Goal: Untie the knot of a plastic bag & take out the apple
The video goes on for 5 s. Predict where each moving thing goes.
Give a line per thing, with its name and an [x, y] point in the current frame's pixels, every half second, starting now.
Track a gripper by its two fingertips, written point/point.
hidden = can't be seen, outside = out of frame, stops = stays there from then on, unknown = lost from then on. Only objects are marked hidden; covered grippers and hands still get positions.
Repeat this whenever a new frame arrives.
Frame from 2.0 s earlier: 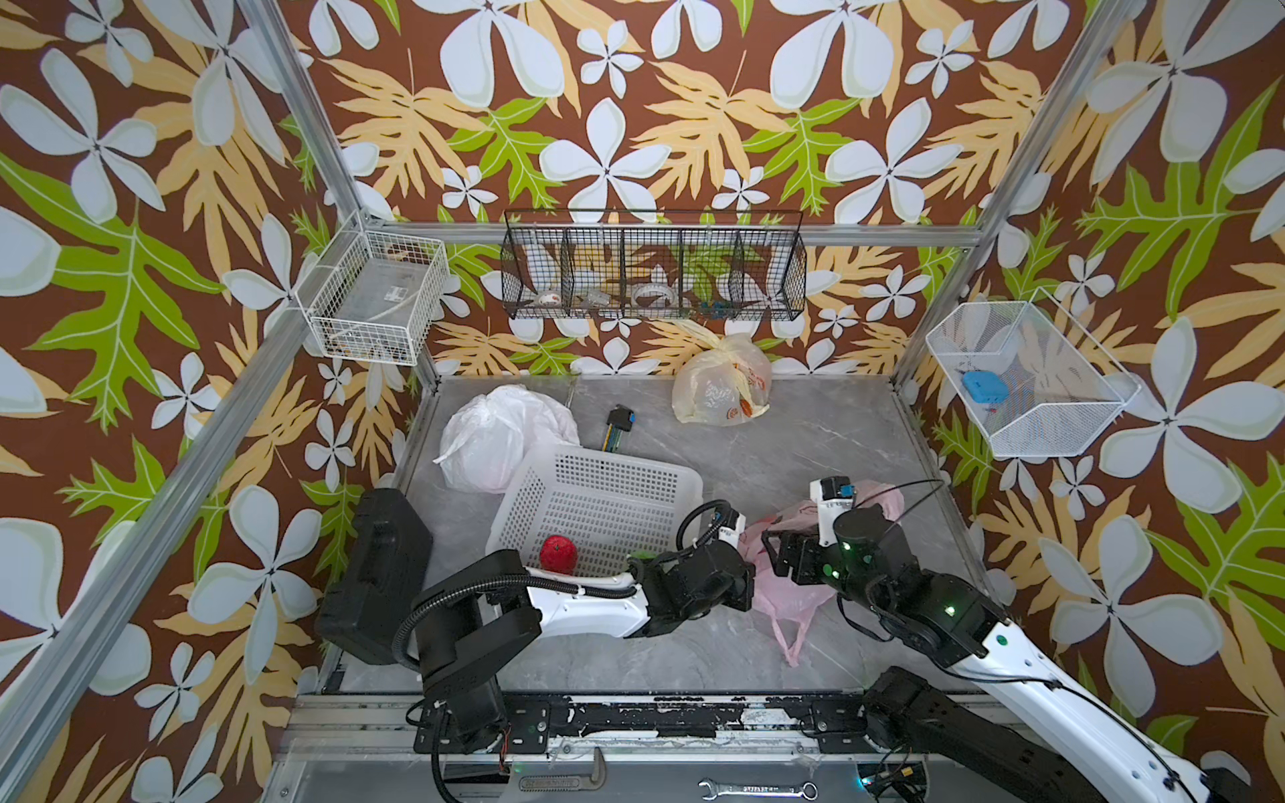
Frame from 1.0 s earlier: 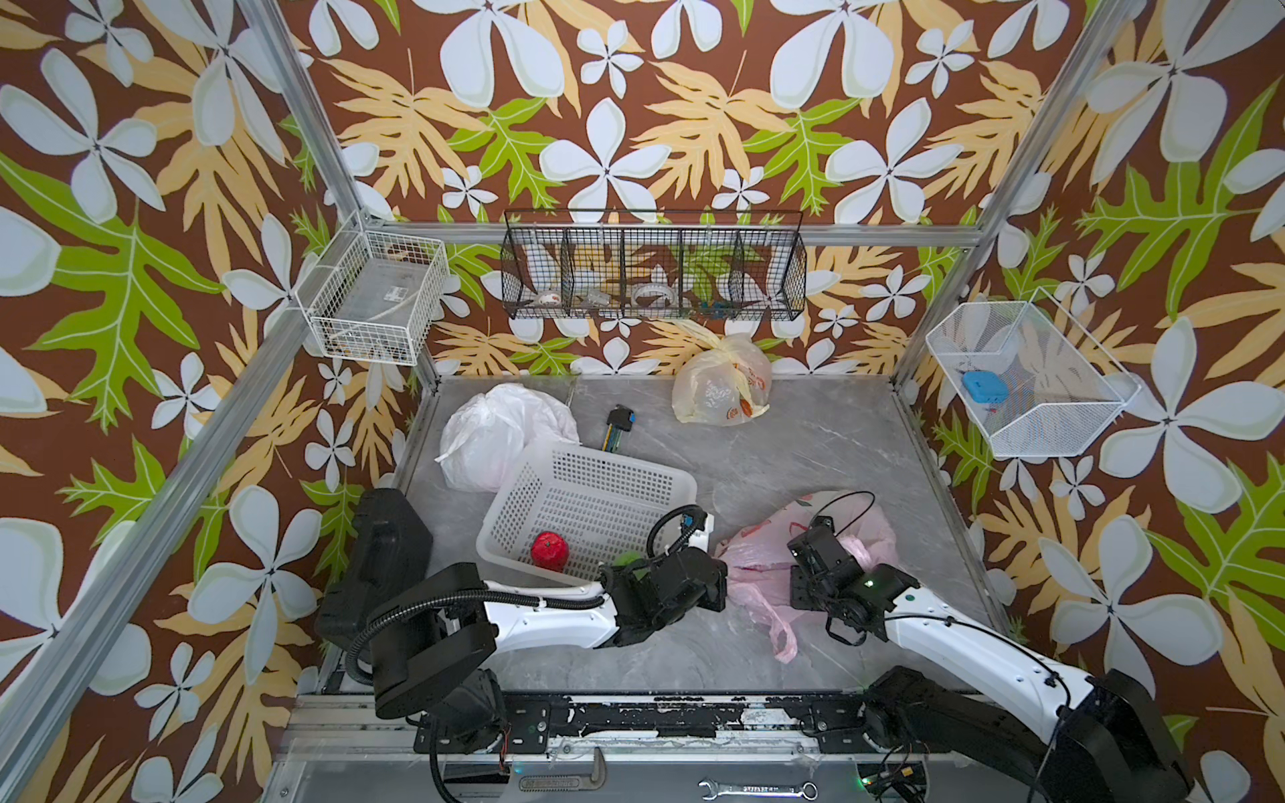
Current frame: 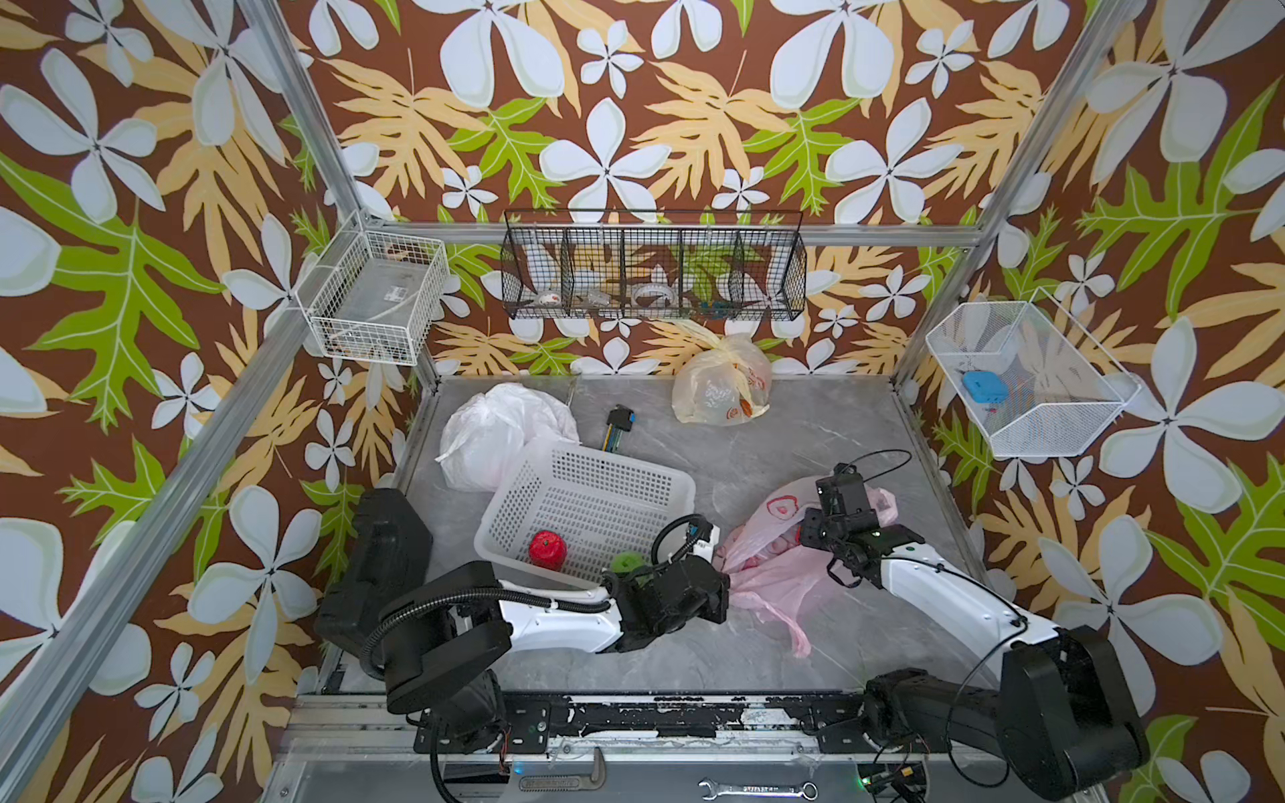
pink plastic bag: [799, 550] [787, 556] [785, 546] [781, 554] [775, 563] [772, 565] [770, 564] [767, 562] [783, 558] [786, 553] [772, 547]
red apple: hidden hidden hidden [779, 524] [736, 489] [681, 482] [619, 493] [556, 504] [544, 506] stops
robot's right gripper: [807, 521]/[835, 528] [787, 527]/[819, 532] [775, 504]/[802, 506] [766, 523]/[793, 524] [749, 488]/[775, 487] [642, 475]/[666, 469] [623, 468]/[657, 457] [710, 502]/[735, 492] [738, 557]/[753, 552] [781, 528]/[804, 531] [756, 498]/[792, 503]

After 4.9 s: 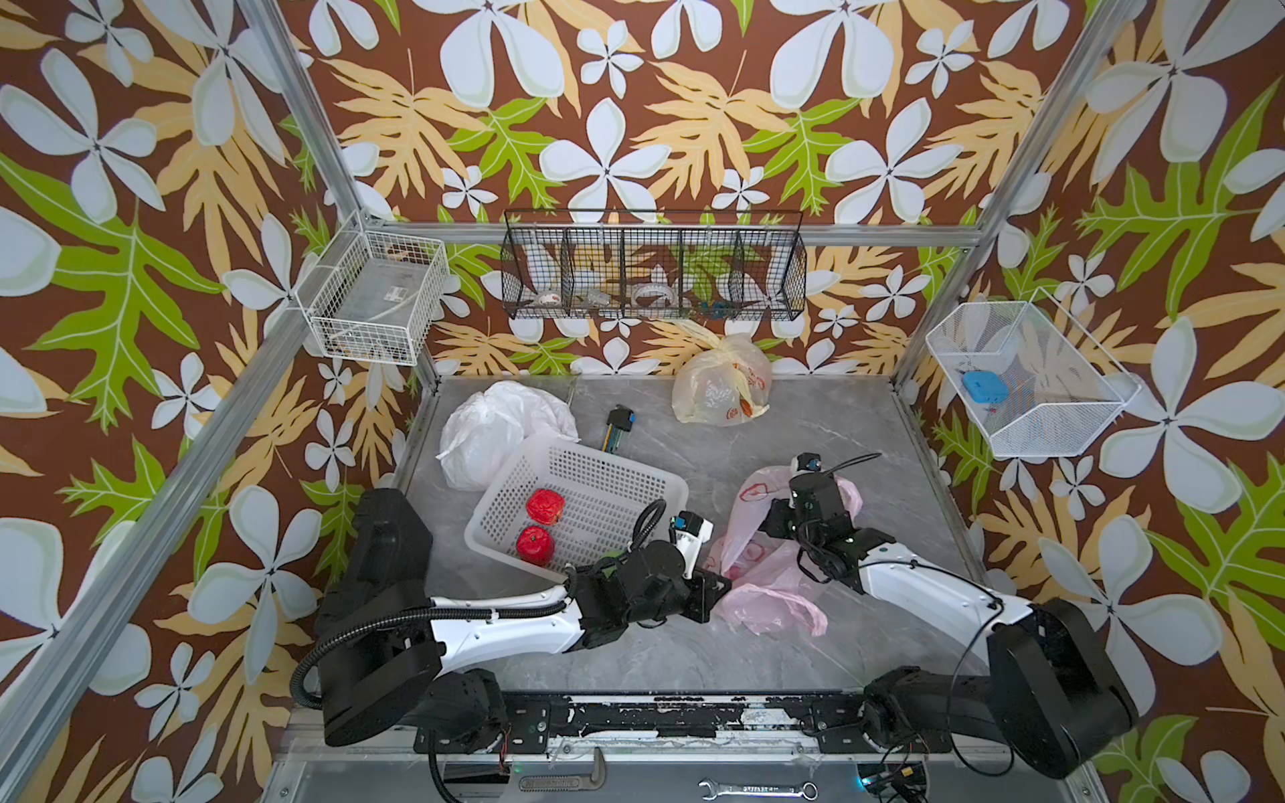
pink plastic bag: [775, 548] [761, 542] [758, 544] [756, 542] [755, 540] [754, 540] [749, 550] [741, 563] [736, 568] [736, 566] [744, 557]
green apple: hidden hidden hidden hidden hidden [759, 507] [703, 484] [648, 489] [628, 499] [616, 503] [601, 509]
robot's left gripper: [730, 585]/[730, 585] [726, 604]/[727, 605] [722, 610]/[722, 611] [724, 599]/[725, 599] [726, 590]/[727, 590] [717, 597]/[718, 597] [713, 602]/[714, 602] [694, 613]/[695, 614] [687, 616]/[688, 616] [682, 613]/[683, 614] [698, 608]/[699, 608]
robot's right gripper: [760, 503]/[796, 508] [725, 490]/[757, 491] [724, 491]/[746, 489] [747, 522]/[773, 521] [765, 539]/[792, 538] [750, 504]/[776, 502] [685, 474]/[710, 468] [625, 489]/[648, 480] [610, 488]/[640, 475] [596, 480]/[626, 466] [685, 452]/[723, 441]

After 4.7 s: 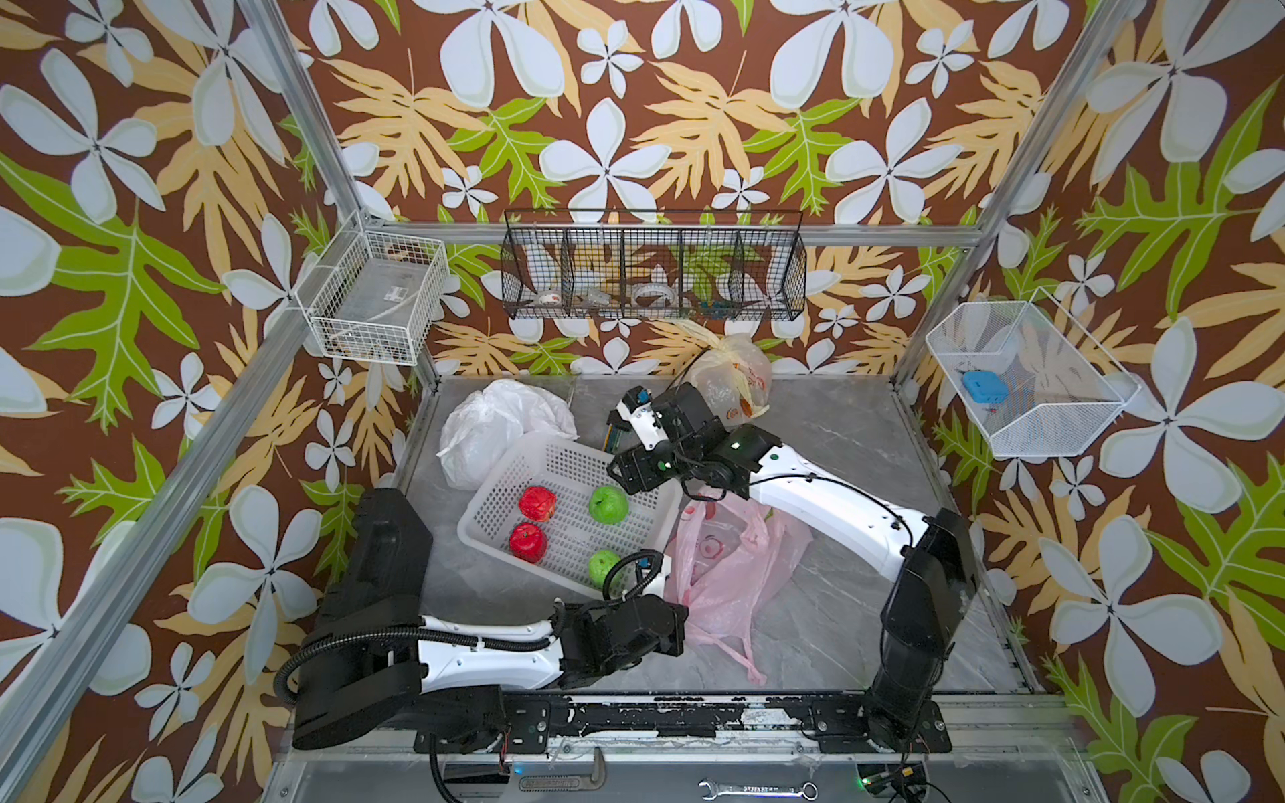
pink plastic bag: [737, 564] [749, 552] [745, 554] [738, 546] [736, 539] [735, 534] [729, 527] [731, 530] [753, 536] stops
green apple: [608, 504] [596, 512] [596, 518] [590, 526] stops
yellow-green apple: hidden hidden [759, 514] [751, 502] [749, 494] [747, 488] hidden [715, 548] stops
robot's left gripper: [685, 611]/[686, 611] [705, 612]/[706, 612] [720, 619]/[721, 620] [720, 623]/[721, 624] [714, 606]/[715, 606] [708, 601]/[709, 602] [712, 597]/[713, 598] [703, 599]/[704, 599] stops
robot's right gripper: [608, 472]/[639, 456] [762, 467]/[805, 469] [779, 515]/[814, 528] [767, 497]/[767, 497] [788, 469]/[789, 469] [748, 492]/[794, 490] [726, 446]/[728, 445] [739, 482]/[772, 475] [746, 552]/[772, 551] [719, 547]/[735, 544] [696, 552]/[727, 542]

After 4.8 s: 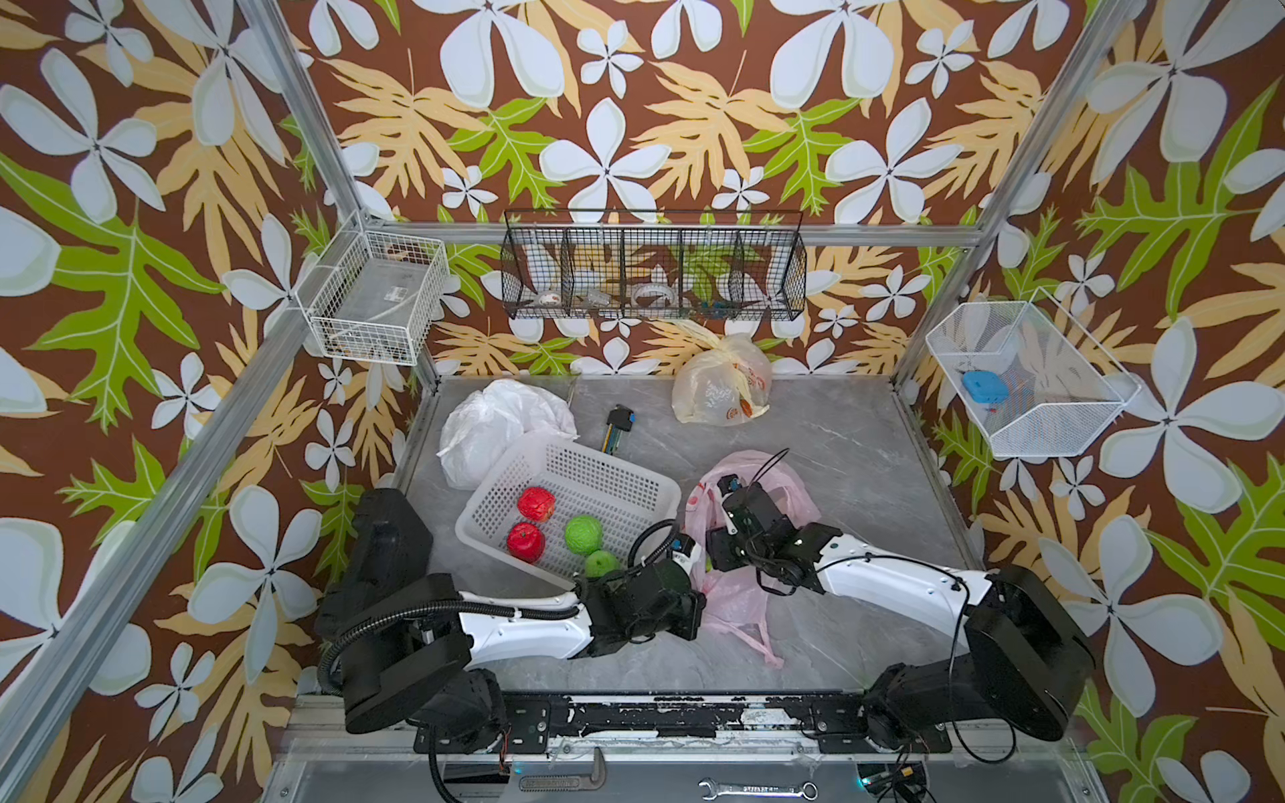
pink plastic bag: [751, 542] [751, 542] [752, 541] [750, 556] [747, 575] [749, 576] [793, 568] [841, 495] [863, 416] [860, 399] [861, 398]
yellow-green apple: [721, 552] [729, 540] [747, 533] [702, 504] [619, 471] [612, 539] [615, 543] [615, 542] [614, 542] hidden [612, 542]
robot's left gripper: [704, 602]/[705, 602] [705, 608]/[705, 608] [709, 596]/[710, 597] [703, 602]/[704, 602] [709, 625]/[709, 626] [713, 622]/[713, 622] [750, 605]/[751, 605] [820, 533]/[821, 533] [837, 425]/[861, 429] [801, 409]/[835, 421] [671, 421]/[708, 430]
robot's right gripper: [705, 544]/[731, 537] [695, 567]/[725, 559] [728, 540]/[755, 535] [729, 503]/[757, 499] [596, 480]/[623, 469] [580, 506]/[610, 488] [634, 469]/[671, 451] [767, 451]/[814, 444] [846, 473]/[894, 477] [831, 475]/[895, 482] [757, 449]/[805, 456]

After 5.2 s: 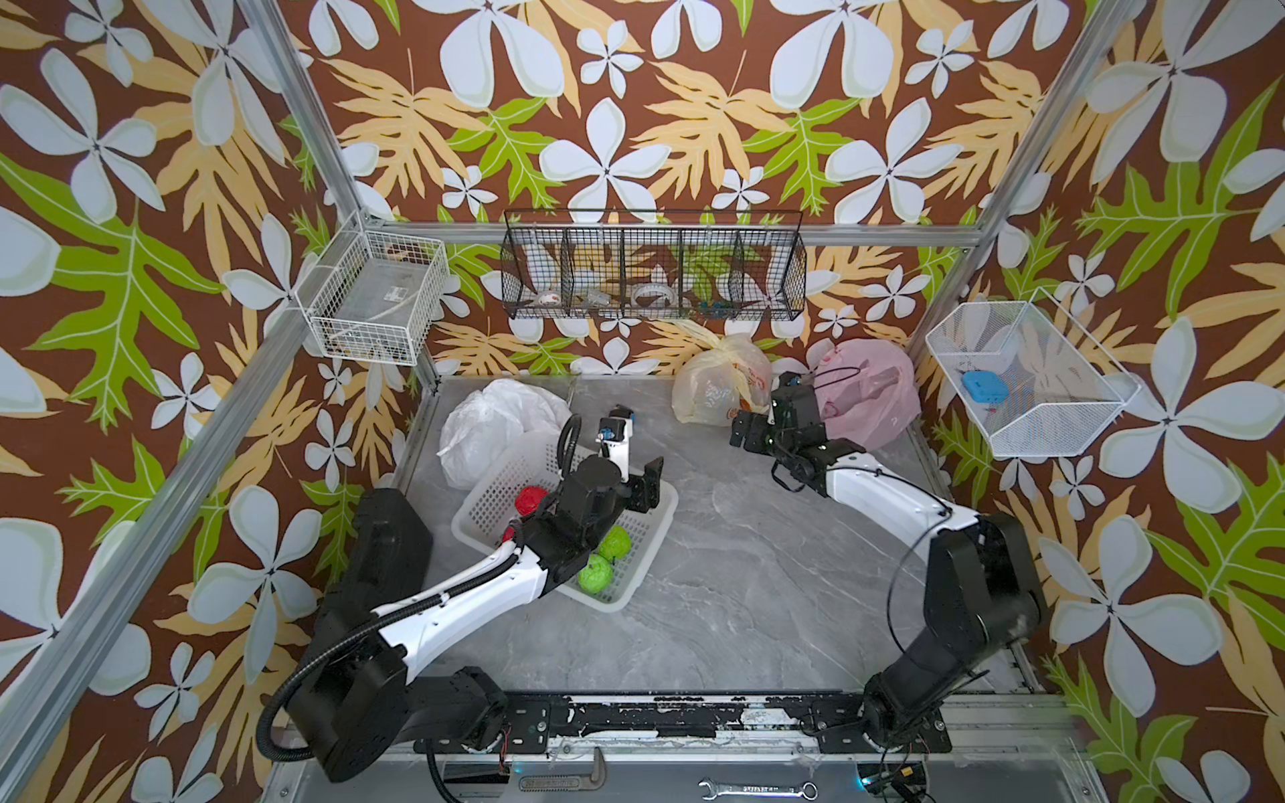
yellow plastic bag: [721, 381] [721, 381] [722, 397] [721, 458] [727, 514] [737, 532] [746, 531] [751, 532] [753, 537] [759, 541] [766, 546]
robot's left gripper: [623, 452]/[661, 459] [565, 519]/[603, 525] [571, 539]/[607, 544] [593, 539]/[621, 543] [618, 516]/[642, 520] [670, 498]/[695, 506] [719, 514]/[737, 522] [713, 534]/[714, 535] [680, 537]/[698, 554] [743, 540]/[756, 560] [732, 565]/[732, 566]
robot's right gripper: [735, 422]/[779, 432] [730, 397]/[753, 404] [743, 413]/[744, 414] [738, 473]/[739, 473] [735, 522]/[758, 516] [786, 514]/[838, 512] [750, 522]/[780, 515] [817, 510]/[818, 510] [804, 504]/[804, 504] [792, 505]/[793, 505] [827, 498]/[828, 499]

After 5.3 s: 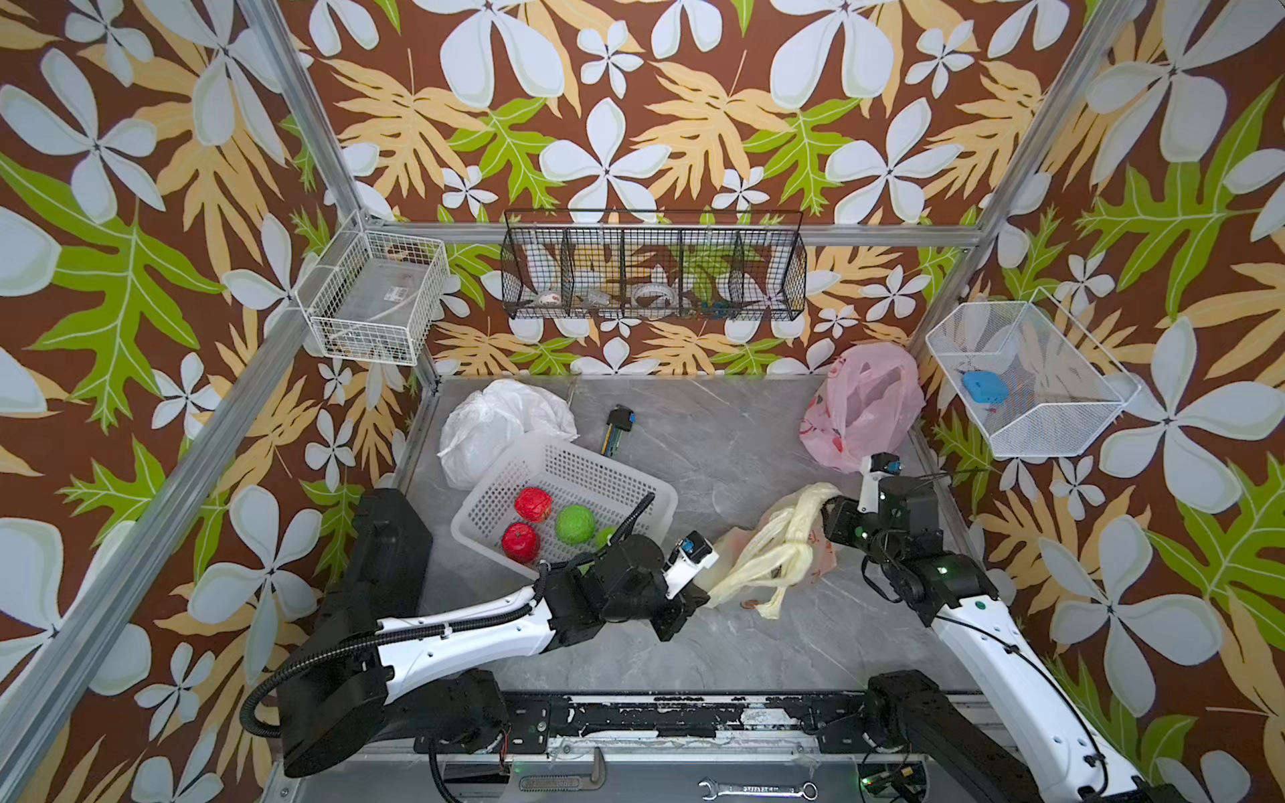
robot's left gripper: [708, 599]/[708, 600] [716, 584]/[717, 585] [682, 555]/[700, 576] [724, 517]/[741, 528] [723, 586]/[743, 603] [733, 550]/[757, 566] [749, 554]/[752, 556] [743, 548]/[745, 549] [697, 527]/[699, 528] [702, 536]/[722, 545] [715, 586]/[738, 599]
robot's right gripper: [821, 503]/[839, 508] [780, 497]/[811, 502] [788, 471]/[821, 476] [774, 497]/[802, 505] [750, 450]/[780, 460] [771, 464]/[804, 471] [779, 533]/[810, 543] [766, 573]/[773, 575] [775, 605]/[776, 605] [772, 582]/[791, 583] [756, 569]/[771, 569]

